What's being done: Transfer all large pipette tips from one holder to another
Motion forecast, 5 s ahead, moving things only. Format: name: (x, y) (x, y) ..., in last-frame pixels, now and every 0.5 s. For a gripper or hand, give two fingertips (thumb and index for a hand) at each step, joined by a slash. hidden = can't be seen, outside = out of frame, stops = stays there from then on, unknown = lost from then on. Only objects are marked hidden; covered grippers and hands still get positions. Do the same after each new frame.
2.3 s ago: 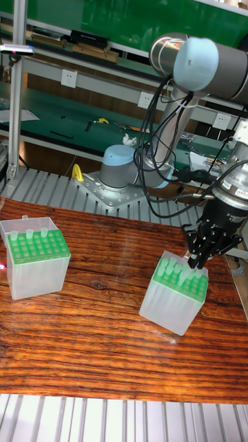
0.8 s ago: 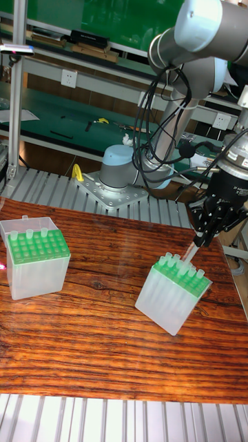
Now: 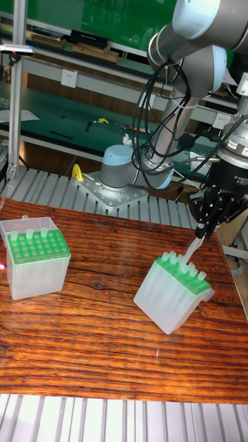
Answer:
large clear pipette tip: (189, 254) (190, 250) (192, 245) (195, 238) (189, 232) (182, 226) (173, 221) (152, 220) (131, 219) (117, 220) (108, 219)
large clear pipette tip: (189, 291) (186, 298) (183, 304) stops
black two-finger gripper: (199, 237)/(207, 237) (200, 232)/(208, 232) (201, 226)/(210, 227) (203, 218)/(212, 219) (197, 212)/(206, 213) (191, 206)/(200, 207) (182, 201)/(190, 201) (159, 199)/(168, 200) (136, 198)/(145, 198) (121, 198)/(130, 198) (110, 196)/(119, 196)

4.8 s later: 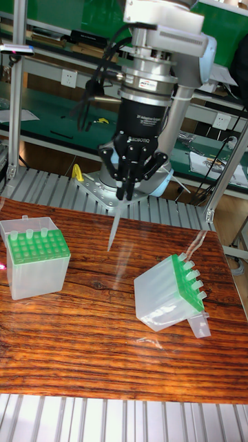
large clear pipette tip: (117, 222) (94, 214) (78, 209) (71, 209) (64, 210) (60, 210) stops
black two-finger gripper: (120, 199)/(129, 200) (96, 191)/(105, 191) (78, 186)/(87, 186) (70, 187)/(79, 187) (62, 188)/(71, 188) (59, 189)/(67, 189) stops

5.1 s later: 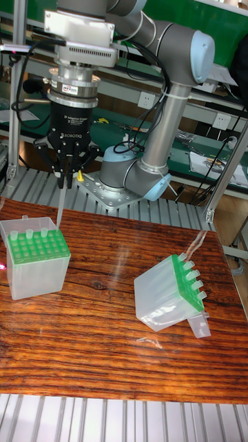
large clear pipette tip: (61, 209) (62, 211) (62, 213) (59, 235) (57, 252) stops
black two-finger gripper: (60, 188)/(69, 188) (61, 190)/(70, 191) (62, 193)/(71, 193) (60, 194)/(72, 194) (61, 196)/(77, 195) (79, 199)/(92, 199) (97, 202)/(108, 202) (104, 203)/(115, 203) (105, 202)/(115, 202) (118, 205)/(128, 206) (135, 210)/(144, 210)

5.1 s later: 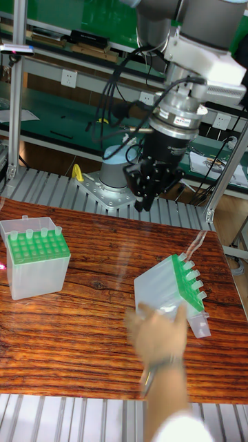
translucent tip holder with green rack: (170, 294) (170, 289) stops
large clear pipette tip: (183, 304) (185, 292) stops
black two-finger gripper: (138, 211)/(147, 211) (160, 221)/(168, 221) (159, 219)/(166, 219) (157, 216)/(164, 216) (156, 214)/(163, 214) (150, 220)/(156, 220) (144, 226)/(148, 226) (145, 231)/(149, 232) (168, 239)/(172, 239) (191, 248)/(196, 247) (201, 252)/(206, 252)
human hand with wristwatch: (183, 304)/(140, 305) (178, 280)/(142, 288) outside outside outside outside outside outside outside outside outside

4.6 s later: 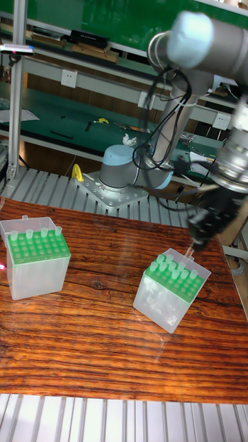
black two-finger gripper: (195, 249)/(200, 249) (203, 253)/(208, 252) (210, 257)/(215, 255) (208, 264)/(213, 262) (202, 273)/(207, 270) (199, 279)/(203, 276) (201, 279)/(204, 274) (203, 278)/(204, 272) (200, 277)/(201, 270) (198, 275)/(198, 268) (197, 276)/(195, 267)

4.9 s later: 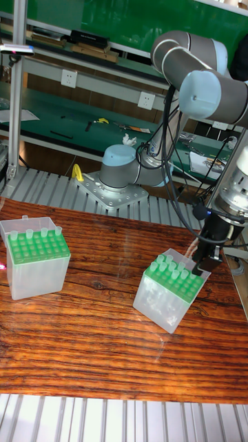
large clear pipette tip: (185, 291) (185, 291) (185, 291) (185, 291) (185, 291) (185, 290) (186, 289) (187, 286) (191, 280) (194, 272) (196, 268)
black two-finger gripper: (196, 275)/(195, 266) (198, 279)/(196, 270) (196, 281)/(194, 271) (195, 281)/(193, 272) (194, 280)/(193, 273) (195, 278)/(194, 272) (195, 276)/(195, 271) (197, 273)/(197, 268) (200, 266)/(200, 261) (204, 258)/(203, 253) (206, 254)/(205, 249)

